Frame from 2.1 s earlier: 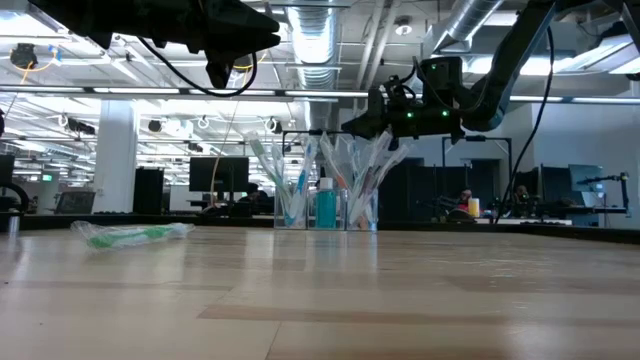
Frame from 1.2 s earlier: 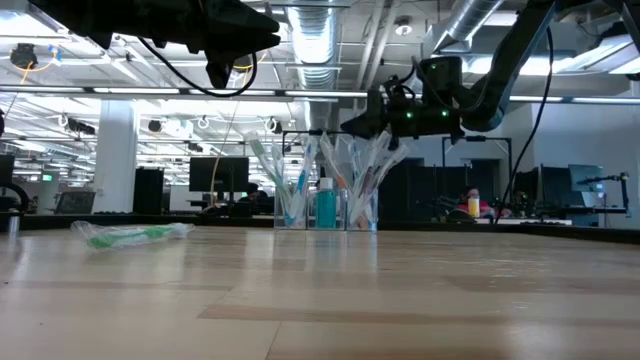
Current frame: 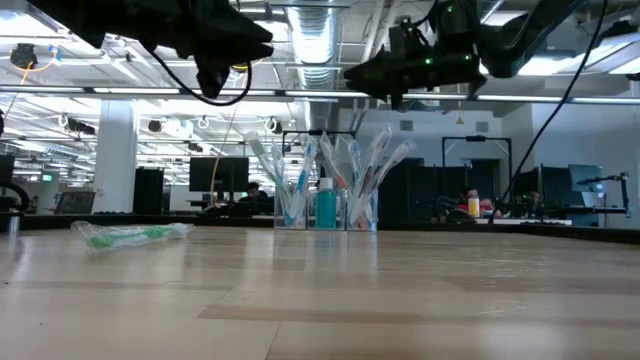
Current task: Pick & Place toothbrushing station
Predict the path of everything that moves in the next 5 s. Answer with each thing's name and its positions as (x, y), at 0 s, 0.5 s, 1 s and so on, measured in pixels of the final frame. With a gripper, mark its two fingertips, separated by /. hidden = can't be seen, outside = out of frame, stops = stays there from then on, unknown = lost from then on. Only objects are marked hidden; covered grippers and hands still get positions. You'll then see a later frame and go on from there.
green toothbrush in clear wrapper: (133, 235) (133, 235) (133, 235) (134, 235) (135, 236) (135, 236) (136, 236) (166, 197) (215, 132) (265, 67) (299, 45)
robot's left gripper: (273, 51)/(272, 41) (239, 89)/(239, 77) (188, 160)/(194, 151) (162, 202)/(170, 195) (145, 219)/(154, 212) (114, 220)/(126, 210) (114, 255)/(136, 242) (119, 249)/(123, 247) (179, 202)/(179, 201) (255, 92)/(255, 91) (297, 76)/(297, 75)
robot's right gripper: (343, 76)/(346, 84) (338, 69)/(337, 79) (344, 76)/(340, 87) (347, 86)/(344, 96) (348, 90)/(345, 99) (352, 96)/(349, 105) (352, 96)/(349, 105) (352, 96)/(349, 105) (352, 94)/(349, 104) (339, 59)/(336, 71) (335, 39)/(332, 54)

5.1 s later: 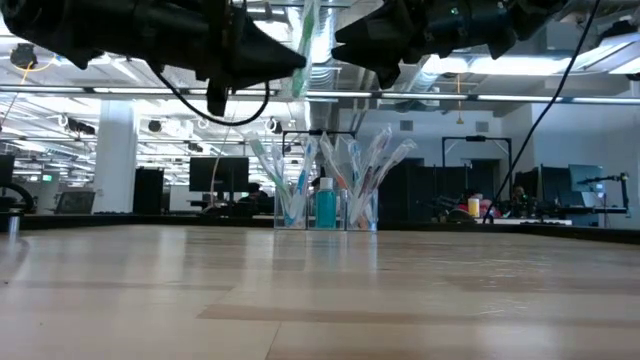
green toothbrush in clear wrapper: (305, 43) (343, 36) (342, 35) (342, 35) (341, 38) (341, 41) (341, 42) (341, 49) (341, 50) (341, 53) (341, 59)
robot's left gripper: (302, 69)/(303, 68) (343, 50)/(343, 50) (342, 52)/(344, 49) (337, 53)/(341, 45) (308, 12)/(311, 3) outside (320, 12)/outside (341, 7)/outside (339, 8)/outside (342, 1)/outside (344, 1)/(344, 1)
robot's right gripper: (335, 39)/(332, 54) (334, 35)/(331, 49) (333, 37)/(333, 38) (334, 42)/(334, 43) (333, 41)/(333, 42) (333, 48)/(332, 49) (332, 47)/(332, 48) (333, 57)/(333, 58) (334, 59)/(334, 60) (334, 61)/(333, 62) (335, 66)/(334, 70)

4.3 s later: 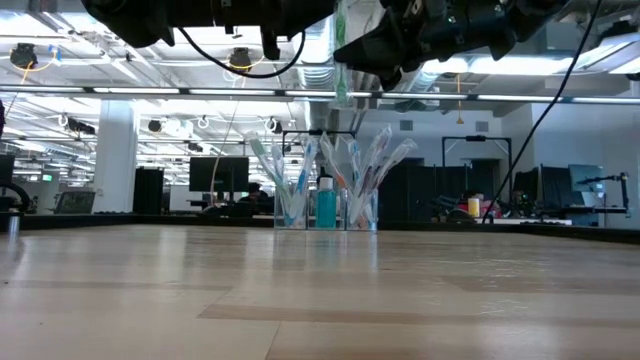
green toothbrush in clear wrapper: (341, 50) (341, 57) (341, 63) (305, 59) (285, 82) (281, 112) (286, 126) (296, 144) (297, 154) (296, 159) (295, 161)
robot's left gripper: (341, 5)/outside (342, 3)/(342, 3) (342, 11)/(342, 11) (300, 6)/(300, 6) (284, 41)/(284, 41) (283, 80)/(284, 80) (286, 95)/(286, 95) (301, 112)/(301, 112) (301, 118)/(301, 118) stops
robot's right gripper: (334, 59)/(334, 60) (334, 65)/(334, 67) (335, 73)/(335, 77) (335, 75)/(336, 83) (334, 73)/(335, 81) (334, 72)/(335, 80) (334, 73)/(335, 80) (335, 77)/(336, 84) stops

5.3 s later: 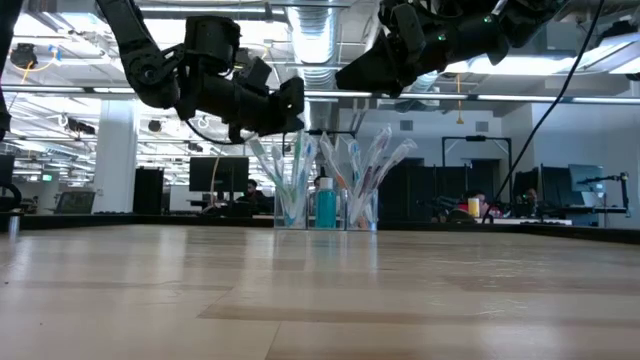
green toothbrush in clear wrapper: (295, 162) (297, 162) (295, 167) (297, 176) stops
robot's left gripper: (302, 126)/(302, 126) (303, 125)/(303, 125) (301, 135)/(301, 135) (302, 144)/(302, 144) (302, 148)/(302, 148) (301, 147)/(305, 146) (301, 139)/(308, 136) (298, 89)/(304, 86) (278, 73)/(282, 67) (239, 67)/(240, 56) (109, 75)/(111, 53)
robot's right gripper: (335, 79)/(336, 85) (335, 79)/(336, 85) (335, 80)/(336, 86) (336, 84)/(338, 90) (336, 84)/(338, 90) (337, 86)/(338, 91) (338, 88)/(339, 94) (338, 89)/(339, 94) (339, 91)/(340, 96) (340, 93)/(341, 99) (341, 95)/(342, 102)

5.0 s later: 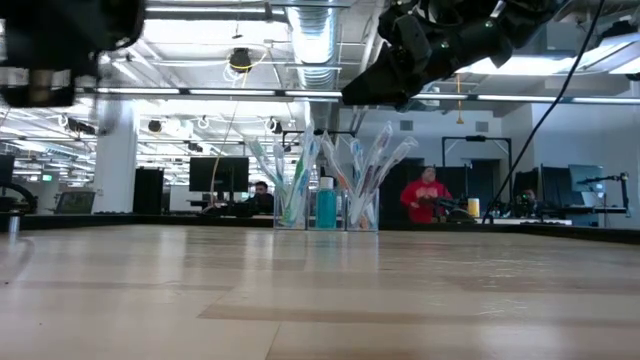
robot's left gripper: (109, 75)/(111, 53) outside outside outside outside outside outside outside outside outside outside

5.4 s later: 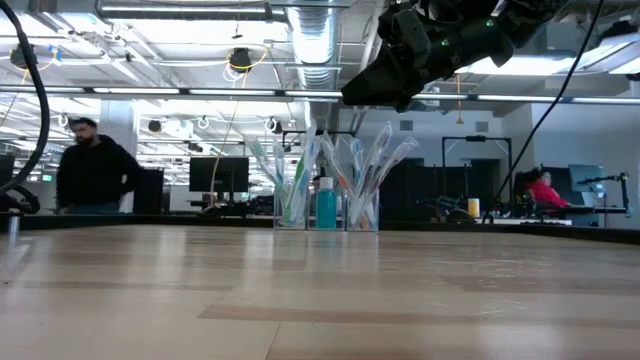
blue mouthwash bottle with white cap: hidden hidden (166, 176) (229, 135) (269, 105) (282, 92) (307, 89) (333, 82) (341, 75) (342, 71) (347, 66)
robot's left gripper: outside outside (85, 203)/(78, 190) (193, 145)/(197, 126) (241, 113)/(246, 95) (256, 101)/(260, 83) (281, 88)/(286, 70) (313, 93)/(318, 74) (318, 74)/(323, 54) (318, 74)/(323, 54) (320, 68)/(324, 48)
robot's right gripper: (341, 94)/(343, 102) (341, 94)/(342, 101) (342, 86)/(340, 91) (348, 80)/(343, 82) (355, 79)/(348, 79) (352, 71)/(343, 67) (352, 66)/(343, 61) (364, 84)/(353, 75) (366, 87)/(355, 76) (364, 86)/(359, 81) (368, 91)/(358, 81)

